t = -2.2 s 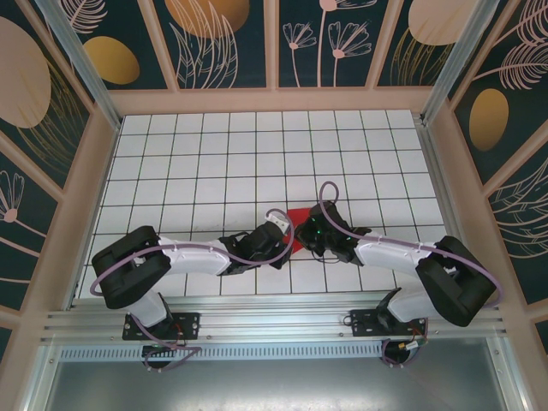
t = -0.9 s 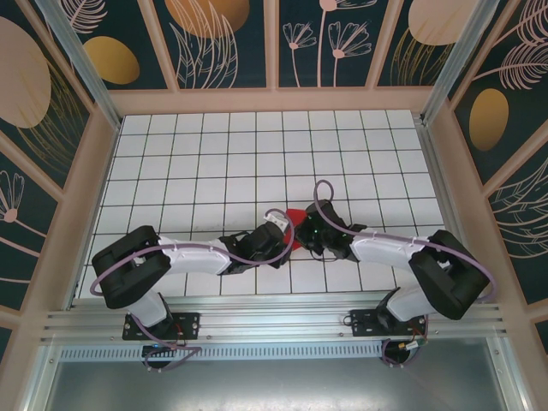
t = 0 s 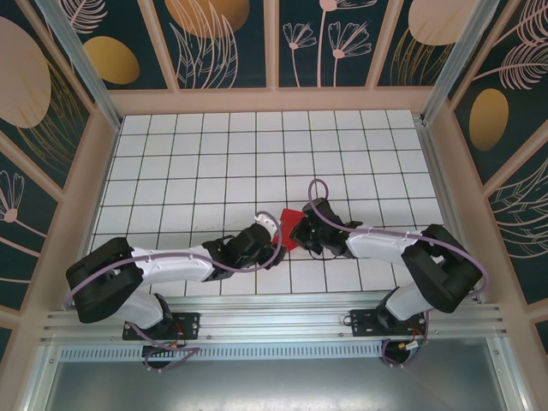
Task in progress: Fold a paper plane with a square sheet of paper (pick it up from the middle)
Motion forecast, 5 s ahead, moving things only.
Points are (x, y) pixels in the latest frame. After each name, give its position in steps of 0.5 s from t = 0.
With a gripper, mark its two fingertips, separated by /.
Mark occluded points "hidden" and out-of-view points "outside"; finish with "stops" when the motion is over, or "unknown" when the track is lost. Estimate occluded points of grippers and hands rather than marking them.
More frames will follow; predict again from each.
robot's left gripper: (269, 239)/(282, 247) (277, 241)/(287, 248) (277, 244)/(284, 249) (279, 246)/(282, 247) (282, 246)/(282, 246) (283, 247)/(283, 247) (282, 246)/(285, 248) stops
robot's right gripper: (292, 236)/(293, 237) (293, 236)/(294, 236) (292, 232)/(293, 233) (291, 231)/(294, 233) (293, 226)/(300, 230) stops

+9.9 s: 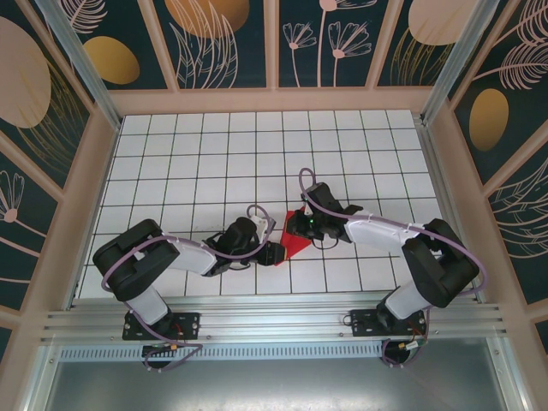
robot's right gripper: (289, 229)/(292, 230) (289, 229)/(292, 230) (289, 230)/(293, 231) (289, 231)/(292, 232) (287, 229)/(290, 230) (288, 229)/(291, 230) (290, 229)/(293, 230) (291, 229)/(294, 230) (295, 217)/(298, 218) (288, 226)/(292, 227) (289, 228)/(292, 229)

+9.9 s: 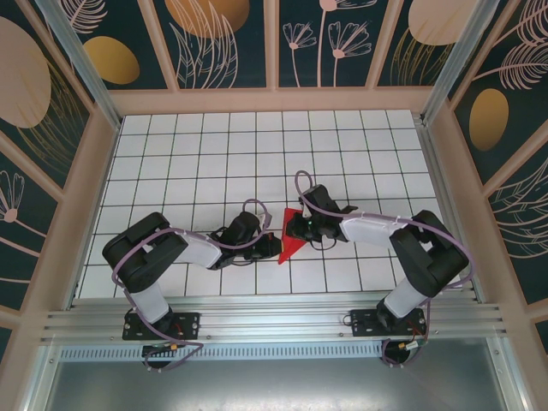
robot's right gripper: (288, 232)/(290, 233) (286, 234)/(288, 234) (286, 233)/(288, 234) (297, 218)/(299, 219) (291, 226)/(293, 227) (291, 230)/(294, 231) (290, 227)/(292, 228) (289, 228)/(291, 229) (289, 229)/(291, 230) (289, 224)/(291, 225) (287, 222)/(289, 223)

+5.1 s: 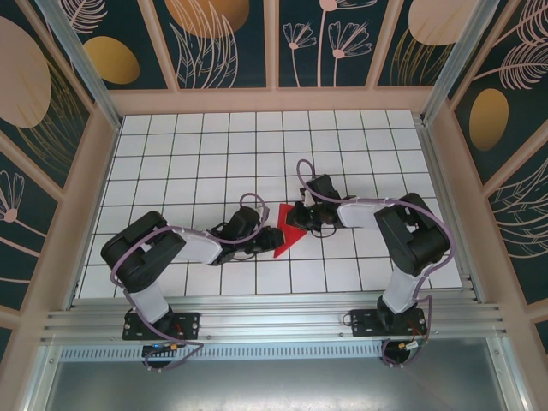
robot's right gripper: (287, 222)/(289, 223) (287, 223)/(289, 223) (286, 218)/(289, 219) (284, 220)/(286, 221) (285, 221)/(287, 222) (284, 220)/(286, 221) (282, 214)/(284, 215) (284, 221)/(286, 222) (291, 216)/(294, 217) (296, 212)/(299, 213) (302, 204)/(305, 207)

